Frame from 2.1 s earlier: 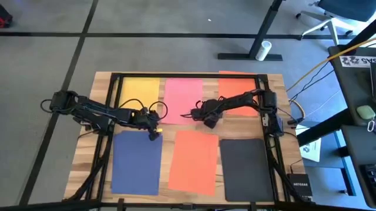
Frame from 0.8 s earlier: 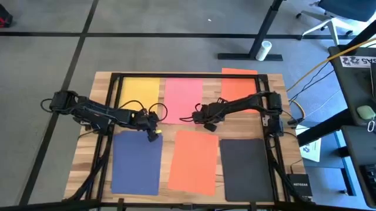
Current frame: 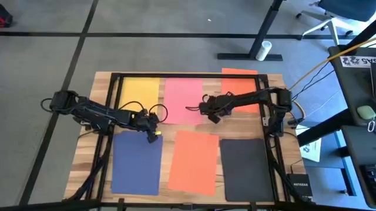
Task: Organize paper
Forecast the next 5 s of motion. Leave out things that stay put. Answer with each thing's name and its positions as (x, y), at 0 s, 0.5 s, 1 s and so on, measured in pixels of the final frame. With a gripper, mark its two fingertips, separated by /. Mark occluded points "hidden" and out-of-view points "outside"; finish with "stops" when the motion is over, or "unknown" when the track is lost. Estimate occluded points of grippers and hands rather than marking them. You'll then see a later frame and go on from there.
orange paper sheet: (240, 90) (241, 90) (237, 92) (233, 95) (229, 98) (229, 102) (221, 122) (213, 139) (207, 148) (201, 157) (199, 161)
right gripper: (224, 110)/(223, 105) (227, 105)/(226, 101) (223, 108)/(222, 104) (219, 110)/(218, 107) (215, 113)/(214, 110) (214, 116)/(214, 113) (207, 135)/(206, 132) (200, 152)/(197, 149) (194, 160)/(191, 157) (189, 168)/(185, 164) (198, 173)/(194, 169)

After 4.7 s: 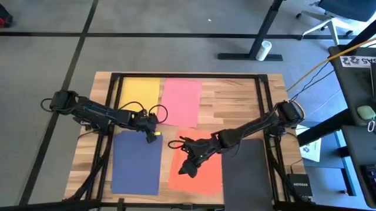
black paper stack: (247, 175) (247, 175) (247, 175) (247, 173) (244, 158) (242, 139) (240, 123) (238, 114) stops
right gripper: (187, 172)/(182, 168) (205, 173)/(201, 169) (223, 174)/(220, 171) (233, 173)/(231, 171) (231, 159)/(230, 156) (230, 140)/(229, 137) (228, 123)/(228, 120) (225, 113)/(225, 110) (222, 111)/(222, 105) (227, 133)/(225, 127) (230, 141)/(229, 135)

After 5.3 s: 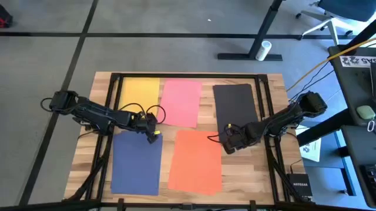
left gripper: (153, 129)/(153, 120) (152, 131)/(153, 122) (152, 131)/(153, 122) (152, 131)/(153, 122) (152, 131)/(153, 122) (152, 131)/(153, 122) (153, 137)/(155, 127) (156, 147)/(159, 136) (158, 157)/(163, 144) (161, 165)/(166, 150) (163, 166)/(168, 151)
right gripper: (231, 142)/(230, 136) (233, 140)/(231, 135) (234, 138)/(232, 133) (233, 135)/(231, 130) (233, 134)/(231, 129) (232, 132)/(230, 127) (229, 135)/(227, 129) (227, 147)/(225, 141) (225, 160)/(222, 153) (223, 167)/(220, 160) (220, 167)/(217, 160)

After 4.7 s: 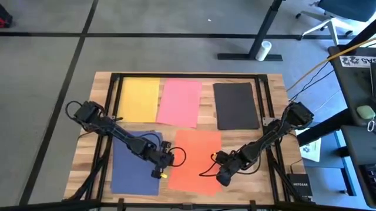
orange paper sheet: (199, 161) (196, 160) (193, 160) (193, 160) (193, 161) (193, 165) (192, 170) (192, 170) (192, 170) (192, 167) (191, 163)
left gripper: (162, 165)/(167, 151) (163, 166)/(168, 152) (161, 165)/(166, 150) (164, 156)/(166, 141) (164, 154)/(166, 140) (162, 156)/(164, 142) (159, 159)/(163, 145) (155, 165)/(160, 150) stops
right gripper: (222, 166)/(219, 160) (219, 167)/(216, 160) (216, 167)/(214, 160) (208, 138)/(206, 130) (203, 131)/(201, 123) (203, 133)/(202, 125) (205, 139)/(203, 132) (217, 175)/(213, 167) (216, 188)/(212, 179) (214, 187)/(211, 176) (213, 184)/(211, 172)

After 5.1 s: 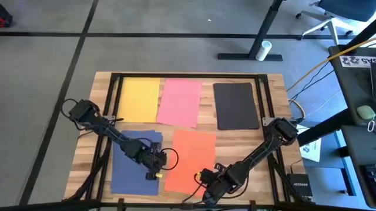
left gripper: (155, 166)/(159, 152) (153, 172)/(159, 158) (154, 174)/(160, 161) (156, 175)/(161, 162) (156, 175)/(162, 162) (157, 175)/(162, 162) (158, 171)/(163, 158) (158, 167)/(163, 154) (159, 161)/(164, 147) (162, 154)/(166, 140) (164, 151)/(167, 138)
right gripper: (213, 183)/(211, 171) (217, 186)/(216, 173) (216, 188)/(214, 175) (215, 188)/(213, 175) (214, 187)/(212, 174) (213, 187)/(212, 174) (213, 176)/(213, 163) (214, 163)/(215, 149) (213, 155)/(215, 141) stops

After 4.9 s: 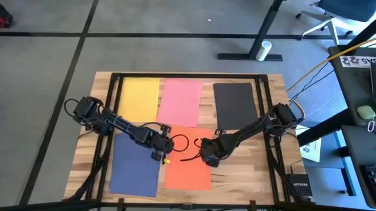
left gripper: (164, 151)/(167, 138) (164, 151)/(167, 138) (164, 151)/(167, 138) (162, 158)/(166, 144) (157, 169)/(162, 156) (159, 172)/(163, 159) (160, 174)/(165, 161) stops
right gripper: (212, 154)/(213, 140) (213, 154)/(215, 140) (219, 154)/(220, 140) (220, 166)/(220, 152) (218, 174)/(218, 161) stops

